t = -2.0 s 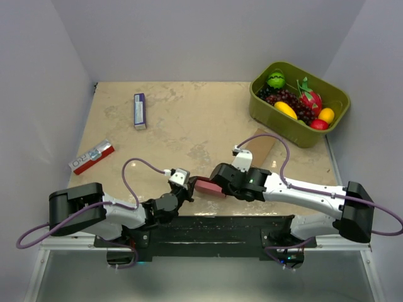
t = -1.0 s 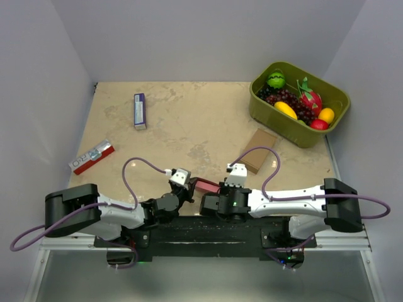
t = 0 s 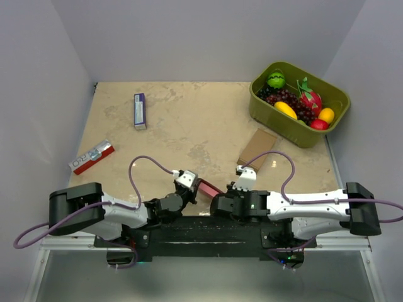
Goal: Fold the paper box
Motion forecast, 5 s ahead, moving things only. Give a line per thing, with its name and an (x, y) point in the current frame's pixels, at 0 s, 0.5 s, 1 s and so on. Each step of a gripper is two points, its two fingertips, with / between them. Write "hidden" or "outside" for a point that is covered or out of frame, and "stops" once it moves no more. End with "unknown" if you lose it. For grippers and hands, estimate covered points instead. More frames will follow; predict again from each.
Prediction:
pink paper box: (212, 190) (213, 191) (213, 191) (215, 191) (215, 192) (217, 195) (220, 198) (220, 194) (216, 182) (214, 178) (214, 177)
robot's left gripper: (202, 181)/(202, 181) (203, 182)/(203, 182) (203, 182)/(203, 182) (203, 182)/(203, 182) (203, 182)/(203, 182) (208, 185)/(208, 185) (213, 189)/(213, 189) (207, 186)/(207, 186) (196, 177)/(196, 177) (195, 170)/(195, 170) (200, 167)/(200, 167)
robot's right gripper: (227, 198)/(227, 198) (228, 198)/(228, 198) (229, 197)/(229, 197) (229, 195)/(230, 195) (228, 197)/(229, 197) (222, 202)/(234, 204) (230, 200)/(244, 203) (220, 186)/(241, 189) (211, 158)/(233, 159) (211, 160)/(229, 152) (205, 173)/(218, 156)

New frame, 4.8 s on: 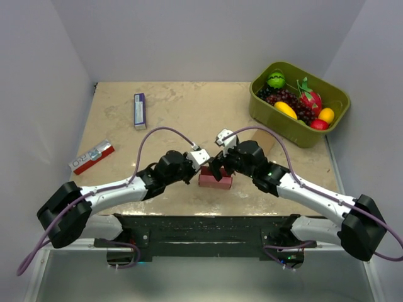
pink paper box: (215, 177) (210, 176) (207, 175) (207, 173) (203, 174) (204, 175) (203, 176) stops
robot's left gripper: (200, 168)/(200, 168) (200, 167)/(200, 167) (197, 158)/(197, 158) (197, 159)/(197, 159) (197, 160)/(197, 160) (195, 159)/(195, 159) (192, 153)/(196, 161) (188, 154)/(192, 162) (187, 154)/(191, 161) (188, 156)/(191, 161) (190, 159)/(190, 160)
robot's right gripper: (207, 168)/(223, 152) (205, 176)/(217, 159) (203, 180)/(215, 164) (201, 181)/(214, 166) (203, 189)/(216, 175) (209, 184)/(213, 180) (208, 185)/(212, 181) stops

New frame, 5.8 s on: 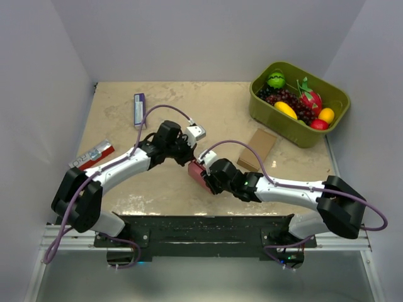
pink paper box: (201, 176) (201, 176) (202, 176) (203, 176) (205, 176) (205, 180) (203, 181) (203, 182) (202, 183) (204, 185) (210, 186)
robot's left gripper: (194, 158)/(194, 158) (193, 161)/(193, 161) (192, 162)/(192, 162) (195, 162)/(195, 162) (195, 163)/(195, 163) (194, 166)/(194, 166) (191, 167)/(191, 167) (189, 170)/(189, 170) (188, 171)/(188, 171) (189, 172)/(189, 172) (197, 177)/(197, 177)
robot's right gripper: (207, 183)/(211, 179) (208, 183)/(212, 180) (208, 184)/(212, 180) (209, 184)/(214, 180) (211, 184)/(216, 180) (211, 186)/(215, 182) (210, 187)/(213, 183) (209, 188)/(212, 184) (209, 188)/(212, 183) (209, 188)/(213, 182) (210, 179)/(224, 170)

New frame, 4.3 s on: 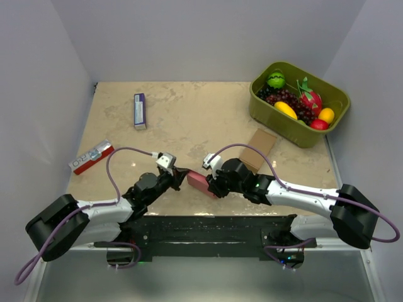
pink paper box: (202, 184) (208, 186) (212, 186) (213, 186) (214, 187) stops
robot's left gripper: (189, 171)/(189, 171) (195, 177)/(195, 177) (200, 174)/(200, 174) (200, 175)/(200, 175) (201, 177)/(201, 177) stops
robot's right gripper: (209, 188)/(212, 183) (207, 181)/(219, 171) (221, 184)/(236, 178) (228, 189)/(238, 187) (228, 188)/(233, 187) (231, 188)/(232, 187) (232, 186)/(232, 186) (233, 184)/(233, 184) (233, 183)/(233, 183) (232, 184)/(232, 184) (232, 188)/(232, 188)

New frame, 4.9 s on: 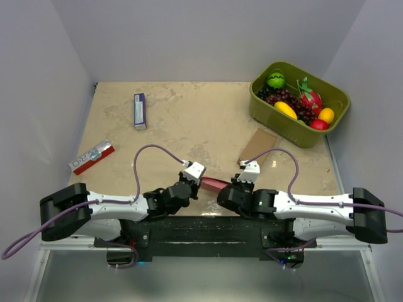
robot's left gripper: (202, 179)/(202, 179) (204, 180)/(204, 180) (206, 181)/(206, 181) (206, 181)/(206, 181) (206, 181)/(206, 181) (206, 181)/(206, 181) (207, 181)/(207, 181) (207, 181)/(207, 181) (207, 182)/(207, 182) (209, 183)/(209, 183) (210, 186)/(210, 186)
robot's right gripper: (232, 187)/(232, 187) (226, 195)/(233, 195) (226, 192)/(240, 194) (229, 183)/(240, 186) (230, 188)/(238, 191) (231, 189)/(237, 191) (233, 188)/(243, 192) (233, 187)/(243, 191) (234, 188)/(238, 189) (237, 196)/(237, 196) (233, 190)/(238, 191)

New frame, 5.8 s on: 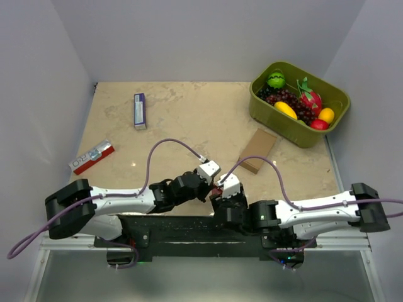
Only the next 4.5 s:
pink paper box: (222, 194) hidden hidden (225, 196) (225, 197) (226, 199) (228, 202) (225, 206) stops
robot's left gripper: (215, 186)/(215, 186) (216, 187)/(216, 187) (218, 188)/(218, 188) (219, 187)/(219, 187) (218, 187)/(218, 187) (213, 189)/(213, 189) (212, 189)/(212, 189) (208, 194)/(208, 194) (188, 180)/(201, 191) (191, 190)/(202, 197)
robot's right gripper: (215, 203)/(230, 195) (218, 204)/(233, 198) (226, 203)/(239, 201) (229, 203)/(235, 202) (223, 203)/(241, 201) (213, 194)/(233, 192) (220, 191)/(228, 190) (218, 196)/(234, 194) (214, 203)/(236, 198) (214, 204)/(235, 196)

